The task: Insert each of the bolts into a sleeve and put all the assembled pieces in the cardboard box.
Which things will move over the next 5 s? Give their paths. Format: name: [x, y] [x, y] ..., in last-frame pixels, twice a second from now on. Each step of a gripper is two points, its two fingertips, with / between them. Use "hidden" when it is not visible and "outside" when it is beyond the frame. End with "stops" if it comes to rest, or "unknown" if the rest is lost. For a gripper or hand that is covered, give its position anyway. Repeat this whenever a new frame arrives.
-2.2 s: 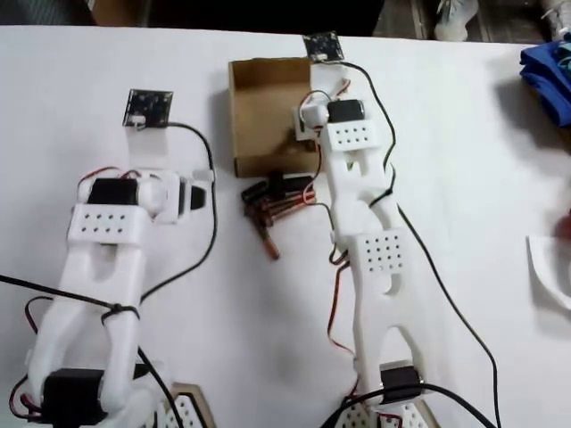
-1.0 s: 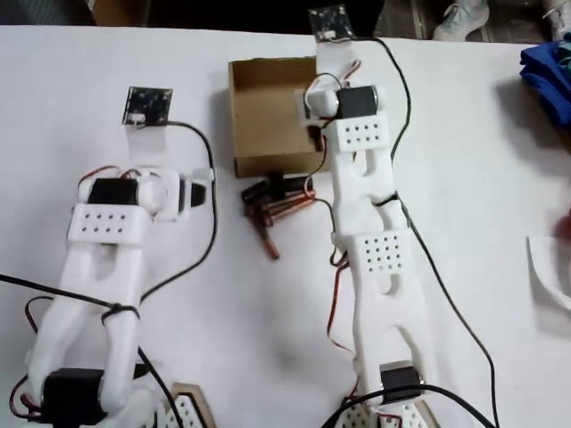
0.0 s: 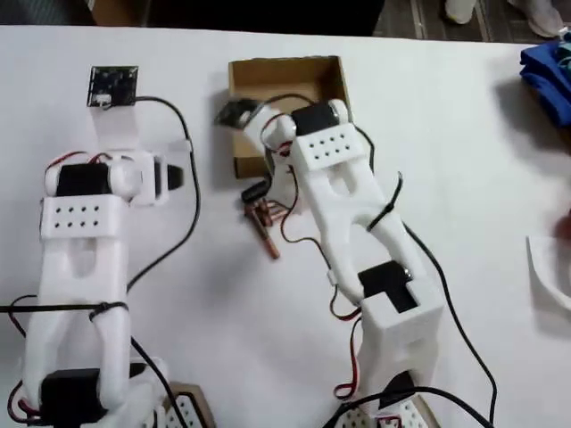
copper bolt: [262, 233] [262, 233] [262, 233] [262, 233] [261, 233] [257, 235] [250, 239] stops
copper bolt: [286, 202] [286, 202] [286, 202] [286, 203] [288, 206] [290, 214] [293, 228] [295, 232] stops
copper bolt: [290, 210] [290, 210] [290, 210] [290, 211] [291, 215] [292, 225] [293, 240] stops
right gripper: [280, 187]/[300, 169] [290, 202]/[299, 177] [290, 199]/[297, 173] [289, 198]/[295, 173] [292, 197]/[298, 174] [296, 204]/[301, 182] [299, 216]/[304, 197] [302, 210]/[311, 195] [309, 189]/[323, 178] [312, 192]/[327, 182] [316, 194]/[332, 186]

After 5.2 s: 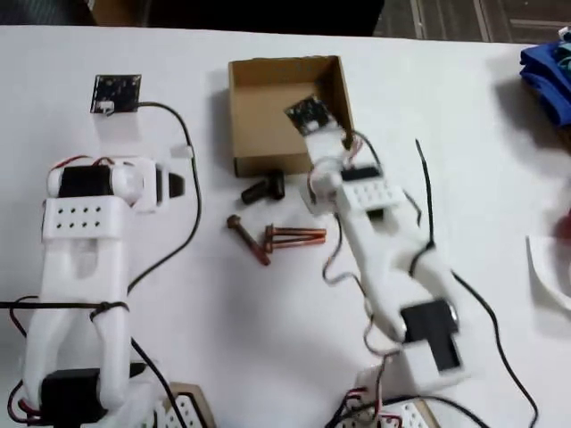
copper bolt: [248, 240] [248, 240] [248, 240] [248, 240] [248, 240] [245, 242] [219, 253] [211, 261] [213, 260] [219, 227] [224, 187]
left gripper: [146, 185]/[185, 185] [185, 210]/[222, 208] [225, 226]/[261, 222] [232, 233]/[266, 223] [231, 237]/[260, 225] [234, 239]/[249, 231] [217, 243]/[229, 246] [212, 246]/[225, 252] [212, 246]/[226, 252] [215, 218]/[229, 222] [217, 183]/[234, 185]
right gripper: [318, 195]/[334, 187] [345, 179]/[362, 174] [368, 169]/[385, 166] [373, 169]/[390, 167] [374, 169]/[391, 167] [374, 169]/[391, 167] [375, 169]/[392, 167] [376, 169]/[393, 167] [377, 168]/[394, 165] [367, 174]/[384, 171] [355, 182]/[371, 179]

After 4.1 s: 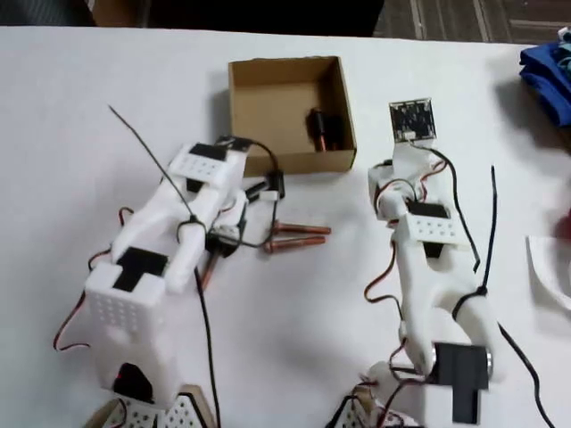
copper bolt: [214, 259] [220, 219] [225, 179] [233, 137] [277, 119] [326, 132] [338, 139] [329, 141] [329, 140] [331, 142] [333, 148]
black sleeve: hidden hidden hidden [347, 184] [337, 179] [333, 179] [344, 179] [343, 173] [339, 179] [338, 180] hidden
left gripper: [212, 246]/[226, 251] [215, 211]/[230, 214] [218, 175]/[235, 177] [222, 133]/[242, 134] [260, 109]/[282, 112] [313, 120]/[333, 131] [327, 128]/[350, 136] [319, 130]/[338, 147] [319, 130]/[338, 147] [320, 132]/[340, 147] [323, 138]/[343, 151]
right gripper: [377, 168]/[394, 165] [365, 176]/[381, 173] [352, 184]/[368, 181] [338, 180]/[356, 177] [327, 172]/[347, 169] [324, 173]/[344, 169] [335, 174]/[354, 170] [333, 167]/[353, 164] [330, 172]/[349, 169] stops

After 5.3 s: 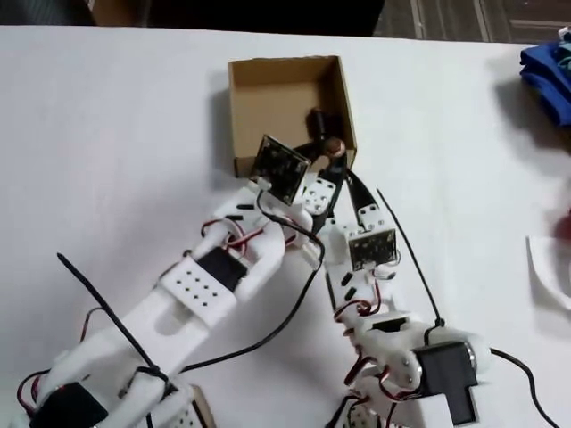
copper bolt: [334, 152] [337, 153] [340, 154] [341, 158] [335, 171] [332, 144] hidden hidden hidden [304, 131] hidden
black sleeve: hidden hidden hidden hidden [333, 177] [332, 144] hidden hidden hidden hidden hidden
left gripper: [323, 143]/[344, 155] [326, 145]/[347, 156] [329, 146]/[350, 157] [328, 142]/[351, 153] [309, 111]/[343, 130] [257, 118]/[297, 132] [220, 157]/[263, 165] [216, 175]/[259, 183] stops
right gripper: [329, 174]/[349, 171] [332, 173]/[351, 170] [335, 171]/[354, 168] [335, 170]/[355, 167] [327, 171]/[347, 167] [321, 138]/[342, 134] [317, 108]/[335, 106] [308, 106]/[325, 104] [300, 114]/[318, 112] [295, 125]/[313, 122] [293, 126]/[314, 123]

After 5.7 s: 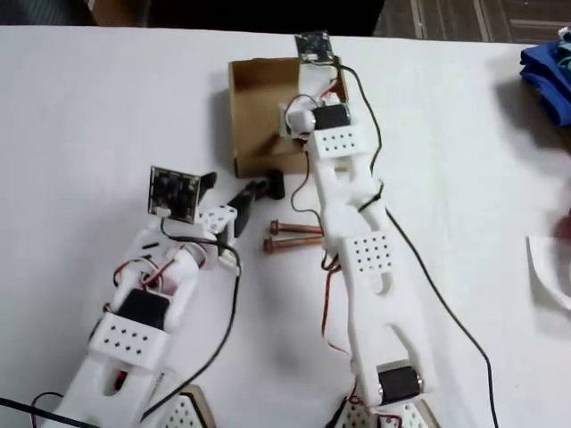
left gripper: [215, 174]/[257, 183] [157, 167]/[198, 166] [128, 181]/[168, 176] [106, 188]/[146, 179] [102, 189]/[141, 179] [102, 189]/[141, 179] [102, 189]/[141, 179] [102, 189]/[141, 179] [122, 190]/[161, 181] [157, 190]/[195, 184] [191, 191]/[228, 186]
right gripper: [290, 128]/[314, 125] [297, 126]/[321, 122] [277, 144]/[303, 137] [256, 180]/[276, 161] [251, 197]/[268, 174] [250, 204]/[265, 179] [250, 202]/[263, 180] [250, 199]/[261, 182] [271, 190]/[283, 178] [305, 178]/[320, 169] [340, 165]/[358, 160]

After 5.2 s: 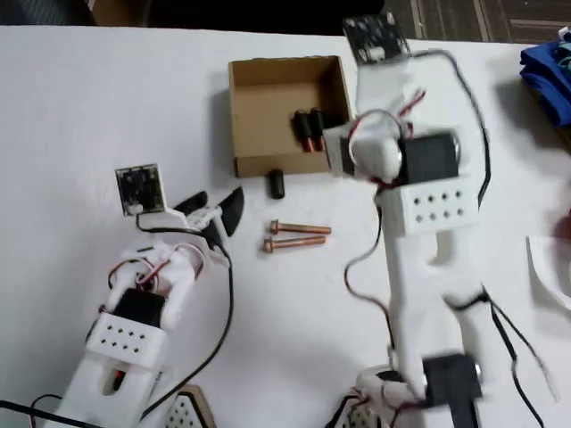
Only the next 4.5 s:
copper bolt: [300, 228] [300, 228] [300, 228] [300, 228] [300, 228] [300, 228] [299, 226] [289, 228] [264, 247] [245, 247]
copper bolt: [294, 243] [294, 243] [294, 243] [294, 243] [294, 243] [295, 246] [295, 251] [296, 255] [299, 272] [301, 276]
black sleeve: hidden [383, 175] [428, 191] [444, 195] [449, 193] stops
left gripper: [205, 192]/[242, 187] [208, 198]/[246, 194] [263, 211]/[300, 210] [283, 210]/[317, 205] [282, 223]/[315, 213] [288, 229]/[318, 217] [289, 230]/[310, 219] [279, 228]/[291, 221] [259, 240]/[273, 243] [241, 244]/[255, 251]
right gripper: [353, 160]/[373, 157] [369, 174]/[390, 173] [418, 187]/[438, 191] [434, 188]/[455, 194] [438, 186]/[459, 193] stops

